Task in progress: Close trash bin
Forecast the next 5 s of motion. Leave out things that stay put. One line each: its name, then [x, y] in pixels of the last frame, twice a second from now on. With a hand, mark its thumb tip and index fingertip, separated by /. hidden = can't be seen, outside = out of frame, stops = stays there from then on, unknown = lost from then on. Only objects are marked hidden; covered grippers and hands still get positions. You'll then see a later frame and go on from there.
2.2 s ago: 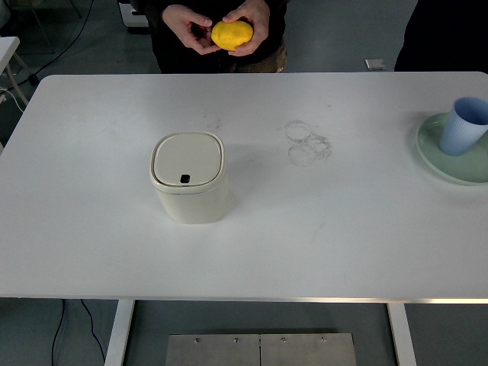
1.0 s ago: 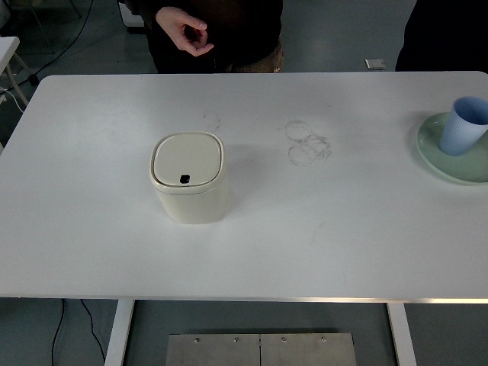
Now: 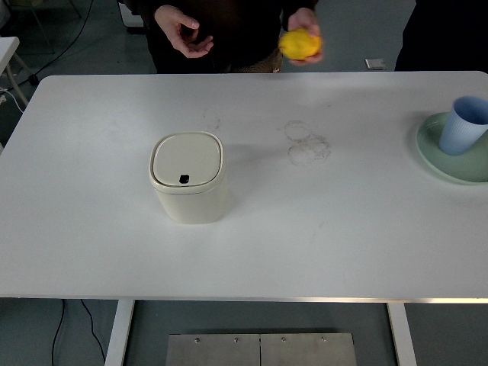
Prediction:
yellow lemon: [300, 44] [291, 43] [191, 27] [173, 30] [182, 29] [226, 24] [233, 13] [203, 1] [176, 0] [172, 6] [175, 20]
first person's left hand: [198, 26]/[207, 52] [198, 32]/[206, 54] [199, 26]/[204, 51] [183, 22]/[186, 56] [192, 20]/[196, 55] [236, 14]/[237, 46] [234, 7]/[239, 33] [194, 0]/[209, 18] [172, 0]/[183, 11] [169, 2]/[174, 22] [177, 10]/[167, 37]
first person's right hand: [316, 36]/[307, 60] [296, 31]/[292, 55] [183, 12]/[182, 41] [166, 11]/[164, 43] [176, 11]/[177, 44] [222, 7]/[225, 39] [234, 3]/[234, 28] [210, 0]/[207, 14] [181, 0]/[180, 10] [178, 0]/[174, 20] [175, 44]/[177, 78]
second person's left hand: outside [404, 8]/[398, 17] [419, 21]/[411, 27] outside [387, 37]/[385, 47] outside outside outside outside outside outside

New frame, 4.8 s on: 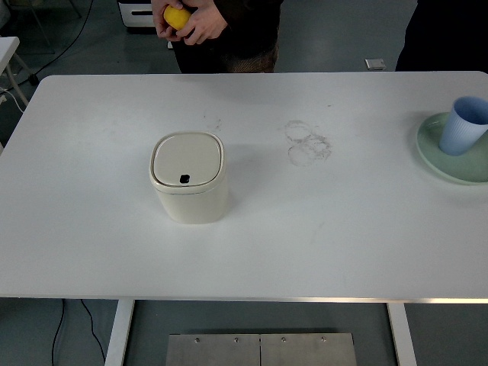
yellow lemon: [178, 18] [169, 23] [162, 17] hidden hidden hidden hidden hidden hidden hidden hidden
cream trash bin lid: [188, 159] [187, 158] [184, 115] stops
first person's left hand: [181, 7]/[169, 37] [167, 14]/[161, 38] [155, 7]/[155, 32] outside outside outside outside outside outside outside outside
first person's right hand: [181, 1]/[177, 34] [164, 120]/[175, 156] [181, 14]/[153, 12] outside outside outside outside outside outside outside outside

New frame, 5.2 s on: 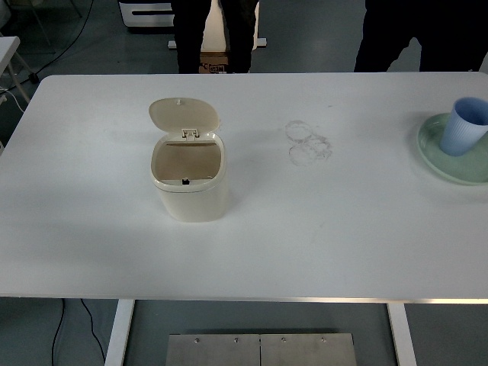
second person's right hand: outside [437, 7]/[440, 14] [433, 3]/[439, 8] [421, 6]/[427, 12] [382, 8]/[387, 16] outside outside outside outside outside outside

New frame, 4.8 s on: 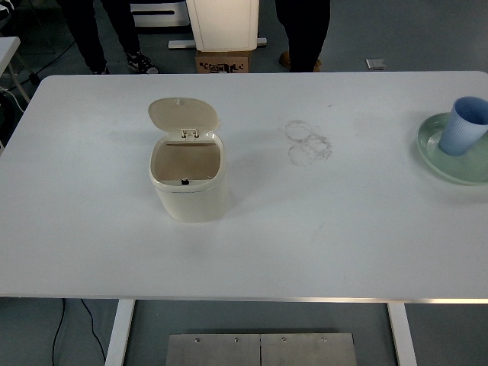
black and white robot hand: [18, 5]/[3, 0] [29, 2]/[11, 0] [34, 4]/[15, 0] [45, 14]/[27, 0] [61, 30]/[45, 0] [82, 46]/[70, 0] [103, 50]/[100, 0] [120, 45]/[123, 0] [124, 34]/[126, 0] [132, 33]/[136, 0] [135, 53]/[152, 0]

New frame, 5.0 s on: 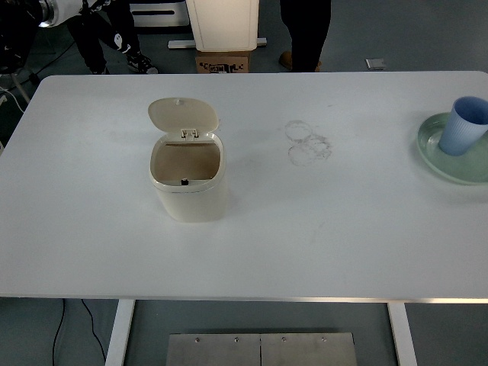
black and white robot hand: [135, 53]/[152, 0] [142, 40]/[151, 0] [140, 29]/[148, 0] [147, 30]/[153, 0] [143, 42]/[151, 0] [126, 35]/[132, 0] [112, 26]/[118, 0] [107, 26]/[112, 0] [102, 36]/[112, 0] [105, 48]/[123, 0] [127, 32]/[144, 0]

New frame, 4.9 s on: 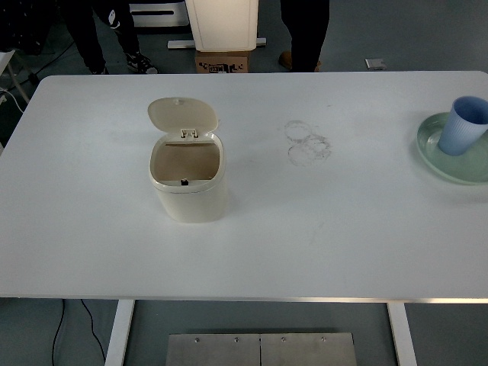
black and white robot hand: [122, 34]/[140, 0] [147, 25]/[160, 0] [154, 25]/[166, 0] [159, 26]/[170, 0] [168, 23]/[177, 0] [173, 23]/[182, 0] [171, 28]/[181, 0] [165, 21]/[174, 0] [157, 14]/[166, 0] [162, 32]/[172, 0] [160, 34]/[171, 0]

